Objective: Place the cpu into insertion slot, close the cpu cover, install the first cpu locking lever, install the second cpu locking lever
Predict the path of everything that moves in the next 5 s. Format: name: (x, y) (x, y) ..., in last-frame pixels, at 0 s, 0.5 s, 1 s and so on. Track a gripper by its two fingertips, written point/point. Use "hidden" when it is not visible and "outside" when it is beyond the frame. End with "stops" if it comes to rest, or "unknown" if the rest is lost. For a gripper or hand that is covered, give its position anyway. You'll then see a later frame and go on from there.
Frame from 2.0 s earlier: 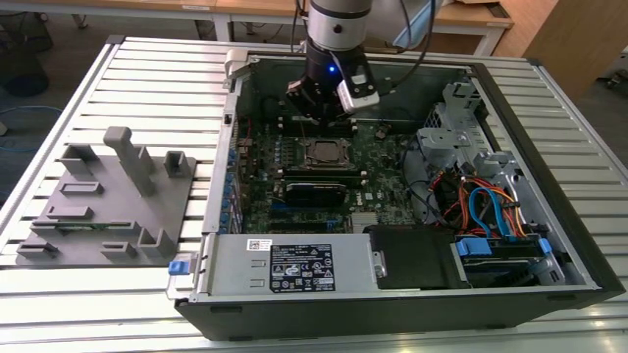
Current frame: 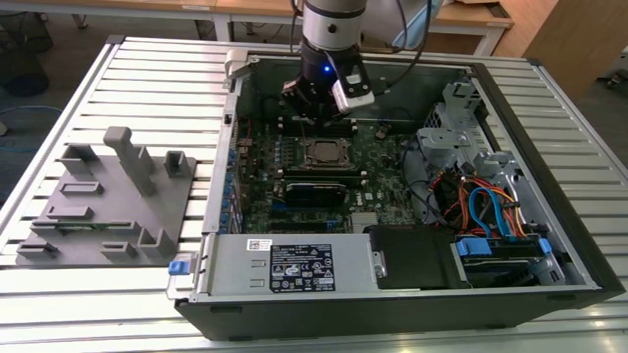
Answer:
gripper: (317, 141)/(317, 141) (317, 141)/(317, 141) (316, 141)/(316, 141) (315, 141)/(315, 141) (315, 141)/(315, 141) (312, 141)/(312, 141) (307, 141)/(306, 141) (301, 141)/(300, 141) (296, 141)/(295, 141) (293, 138)/(293, 138) (291, 135)/(291, 135)

